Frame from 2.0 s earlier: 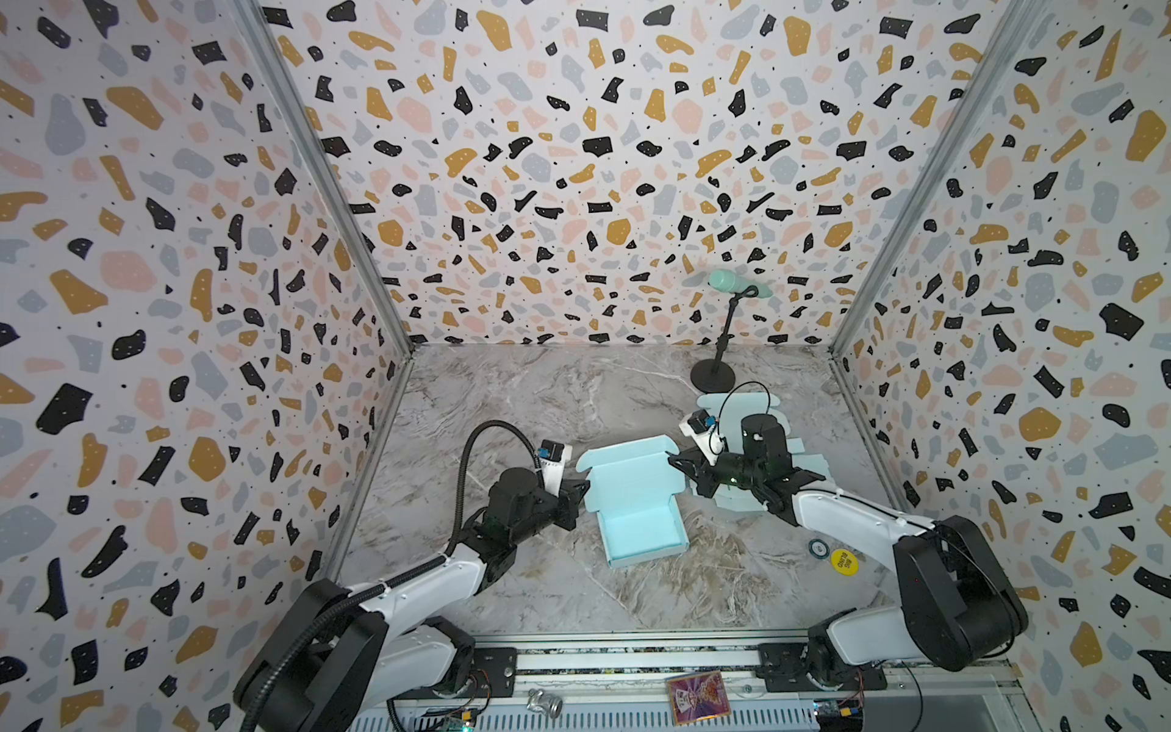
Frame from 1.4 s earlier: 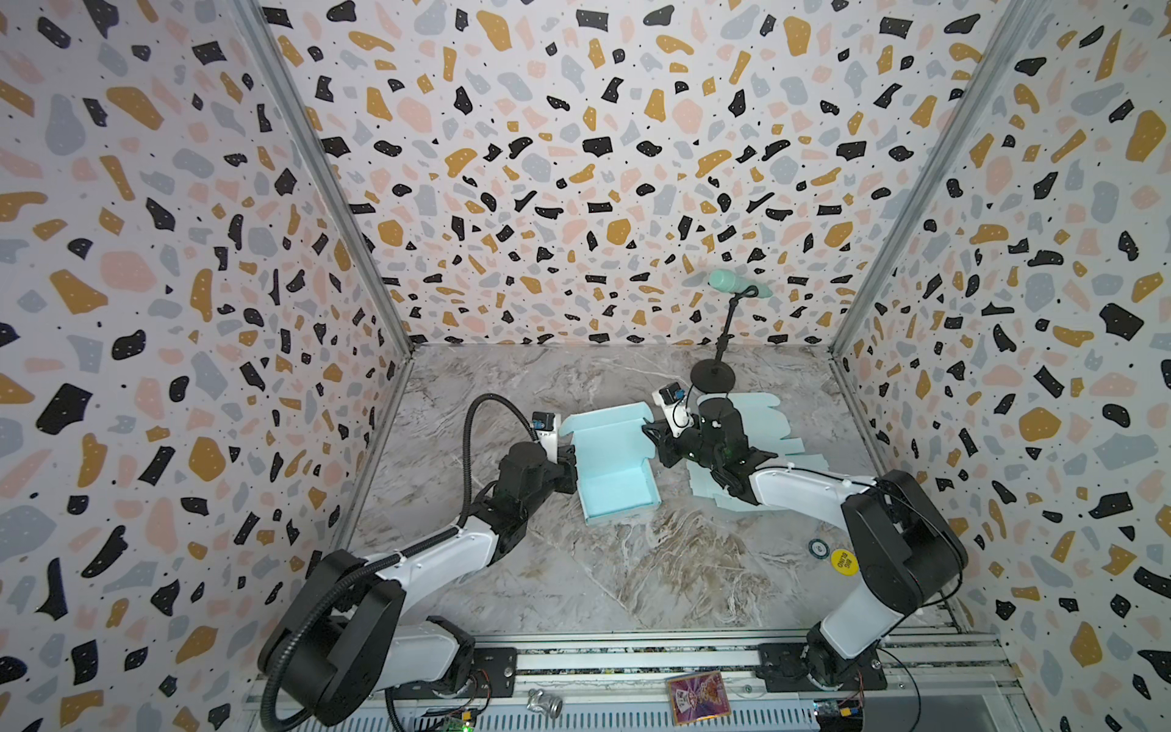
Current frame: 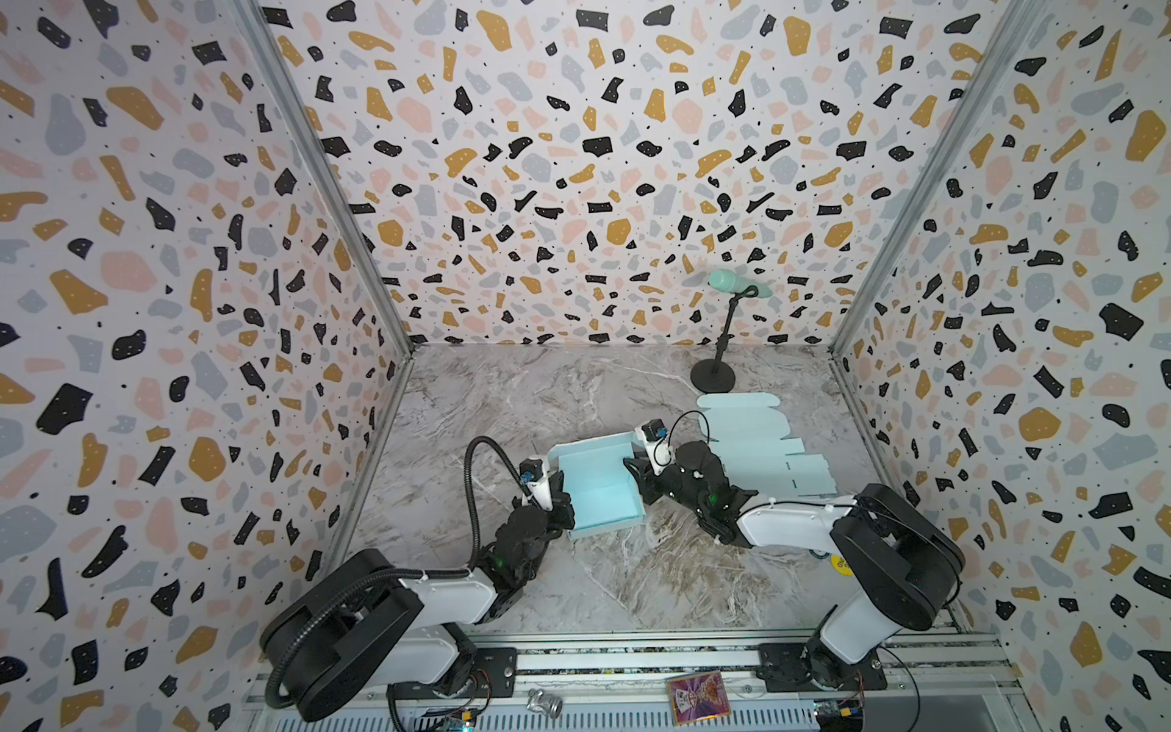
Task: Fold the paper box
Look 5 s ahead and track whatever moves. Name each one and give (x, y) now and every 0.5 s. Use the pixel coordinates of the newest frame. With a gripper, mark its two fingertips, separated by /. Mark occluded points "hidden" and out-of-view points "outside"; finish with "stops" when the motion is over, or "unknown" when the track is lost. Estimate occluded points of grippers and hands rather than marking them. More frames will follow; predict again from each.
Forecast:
light blue paper box: (598, 483) (598, 494) (598, 509) (600, 516) (606, 514) (607, 517) stops
robot's left gripper: (562, 474)/(563, 474) (562, 487)/(563, 487) (562, 501)/(563, 502) (564, 505)/(565, 505) (568, 512)/(569, 512) (569, 514)/(570, 514) (570, 518)/(572, 519) (564, 521)/(574, 523) (545, 536)/(584, 543) (550, 517)/(596, 525) (537, 500)/(582, 500)
robot's right gripper: (623, 461)/(630, 457) (624, 480)/(631, 475) (625, 500)/(632, 495) (629, 513)/(636, 508) (638, 520)/(646, 513) (658, 513)/(671, 502) (623, 475)/(639, 466) (618, 497)/(634, 487) (621, 504)/(636, 495) stops

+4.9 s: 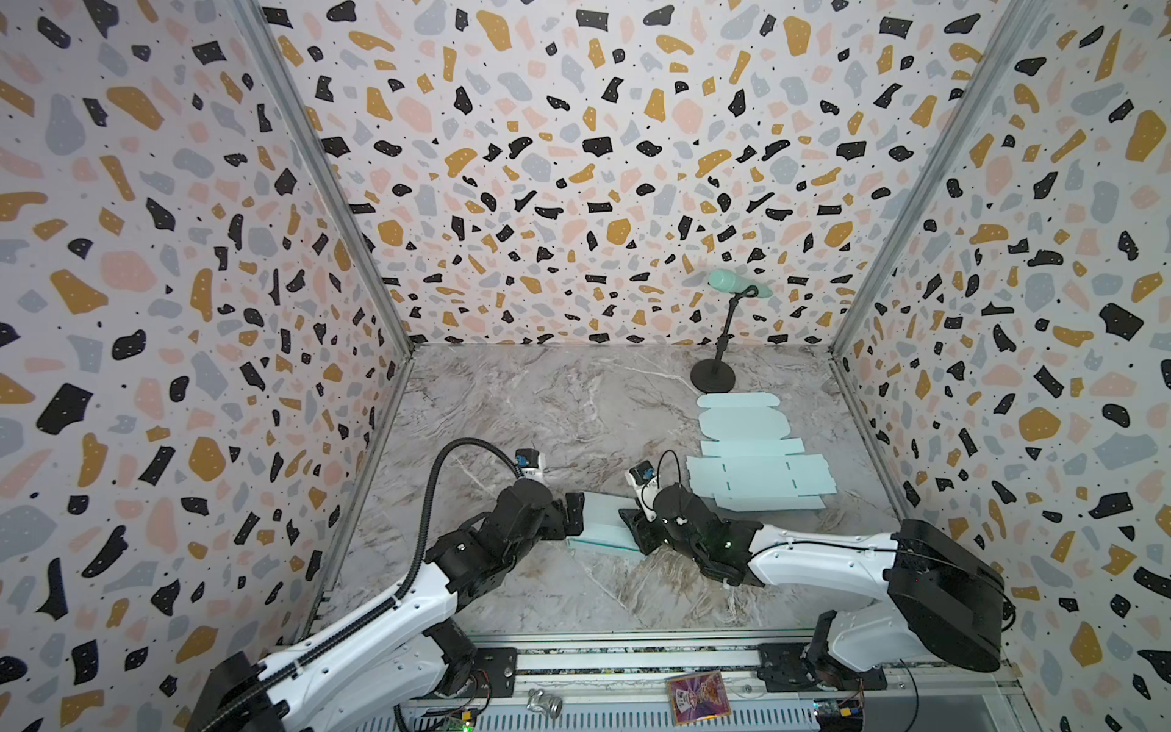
light blue paper box: (608, 523) (609, 525) (611, 529) (611, 529) (611, 531) (610, 531) (607, 517) (605, 505) (603, 496) (601, 487) (600, 483)
robot's left gripper: (536, 498)/(583, 498) (542, 522)/(582, 524) (549, 527)/(583, 529) (555, 527)/(582, 529) (560, 527)/(581, 529) (563, 528)/(580, 529) (571, 521)/(585, 522) (567, 494)/(580, 494) (567, 487)/(580, 486) (557, 482)/(581, 481) (556, 509)/(577, 508)
robot's right gripper: (619, 511)/(634, 502) (620, 518)/(634, 508) (621, 516)/(639, 507) (629, 522)/(655, 514) (627, 534)/(651, 528) (627, 534)/(648, 529) (624, 520)/(644, 516) (616, 488)/(636, 486) (616, 479)/(636, 476) (621, 471)/(648, 467) (624, 488)/(653, 482)

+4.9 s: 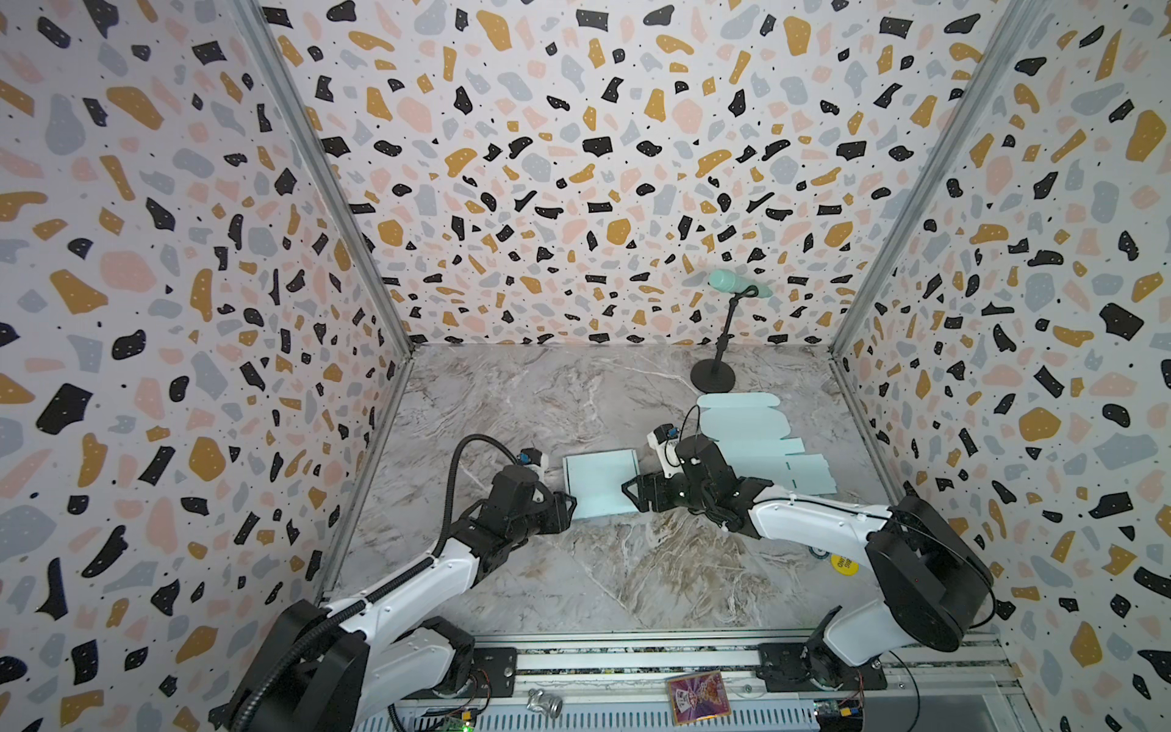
robot's right gripper: (624, 486)/(652, 480) (623, 499)/(651, 493) (616, 508)/(643, 501) (611, 512)/(638, 506) (612, 513)/(638, 507) (609, 514)/(635, 507) (610, 514)/(634, 508) (610, 512)/(633, 507) (612, 511)/(637, 504) (613, 461)/(641, 453) (603, 454)/(628, 446)

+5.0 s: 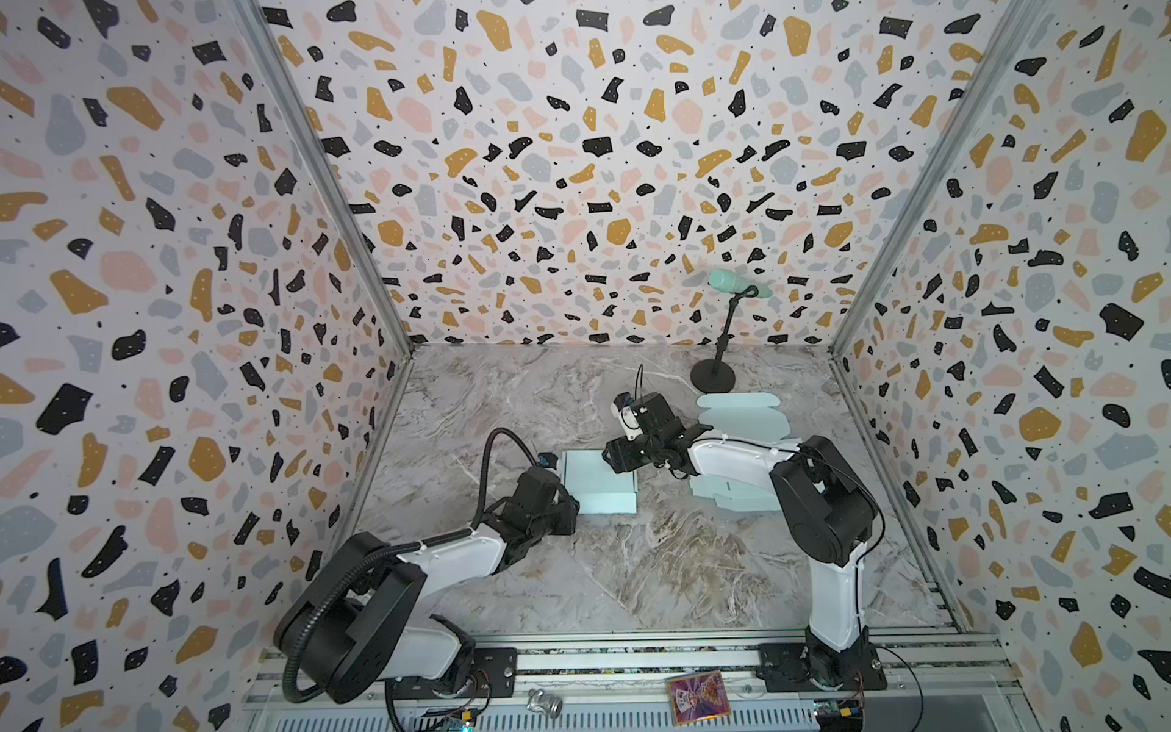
robot's left gripper: (561, 506)/(578, 506) (560, 502)/(578, 503) (554, 499)/(580, 500) (545, 494)/(577, 495) (543, 494)/(575, 494) (567, 516)/(570, 517) (591, 518)/(592, 518) (598, 519)/(599, 519) (608, 511)/(609, 511) (607, 512)/(609, 512) (571, 503)/(574, 503)

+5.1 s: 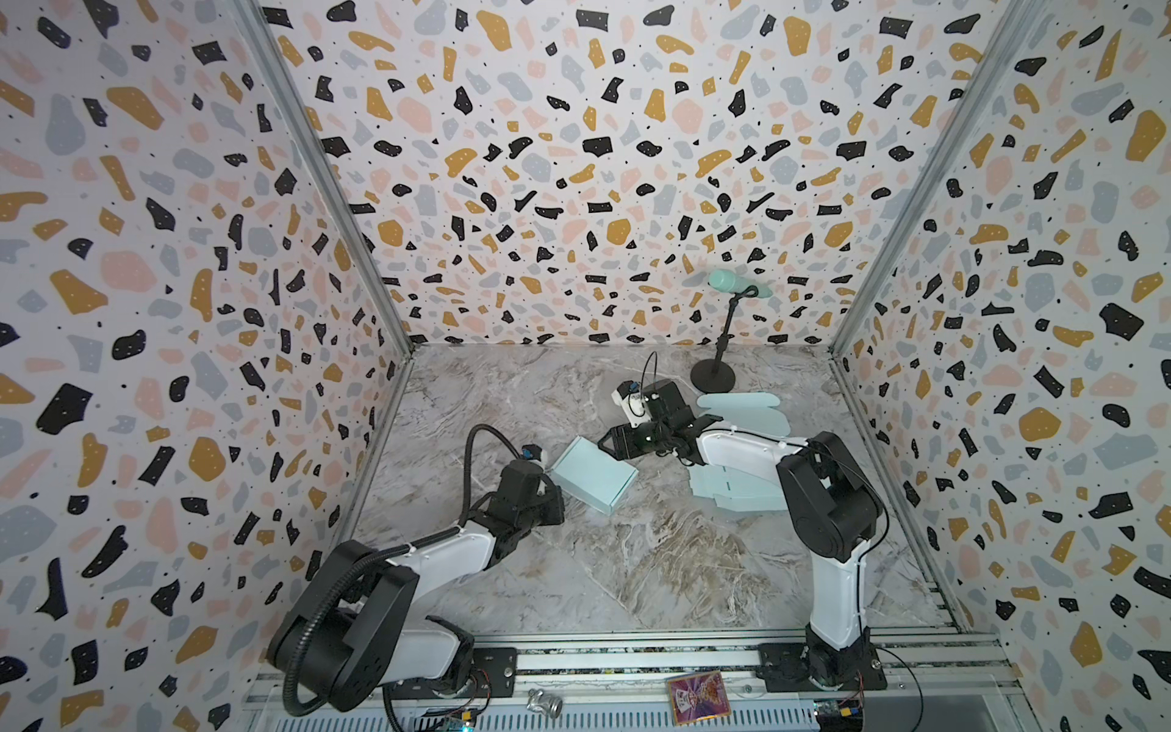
robot's left gripper: (558, 496)/(561, 496) (534, 487)/(536, 487) (541, 485)/(543, 485) (544, 480)/(545, 480) (533, 484)/(536, 483) (543, 492)/(546, 491) (546, 488)/(548, 488) (545, 485)/(548, 484) (538, 497)/(545, 495) (528, 465)/(555, 458) (540, 448)/(569, 441)
robot's right gripper: (599, 444)/(617, 439) (586, 444)/(603, 440) (578, 453)/(593, 449) (576, 457)/(590, 453) (576, 457)/(590, 453) (575, 457)/(589, 453) (573, 458)/(586, 455) (568, 452)/(580, 448) (567, 450)/(587, 445) (588, 440)/(613, 432) (593, 491)/(620, 484)

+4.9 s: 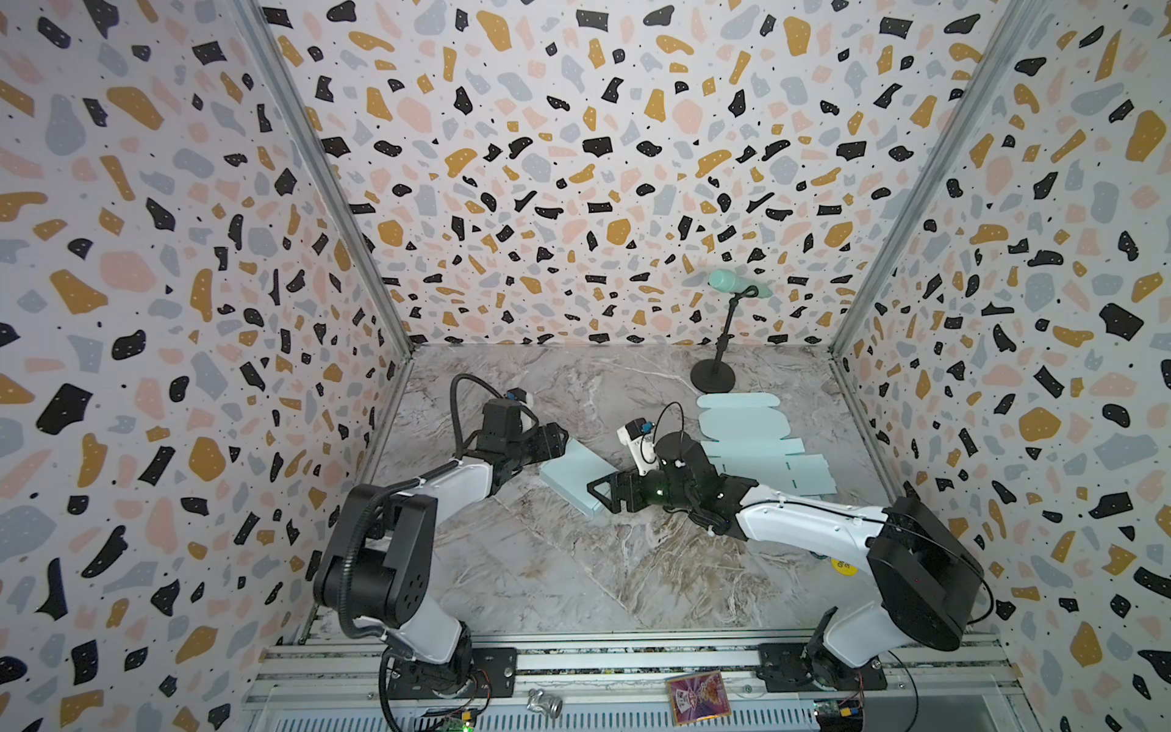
light blue paper box: (580, 476) (584, 479) (580, 474) (577, 469) (574, 465) (571, 465) (572, 464) (573, 463) (571, 463) (569, 452) (566, 443)
robot's left gripper: (537, 442)/(567, 436) (546, 452)/(571, 446) (546, 466)/(567, 462) (541, 472)/(560, 467) (538, 477)/(556, 472) (518, 469)/(544, 460) (537, 486)/(568, 480) (571, 503)/(601, 498) (579, 484)/(609, 478) (572, 476)/(602, 469) (557, 467)/(585, 458)
robot's right gripper: (590, 483)/(617, 475) (592, 497)/(617, 494) (596, 500)/(620, 499) (587, 482)/(611, 480) (583, 475)/(606, 472) (586, 475)/(611, 472) (595, 459)/(622, 453) (631, 480)/(663, 471) (650, 485)/(684, 477) stops

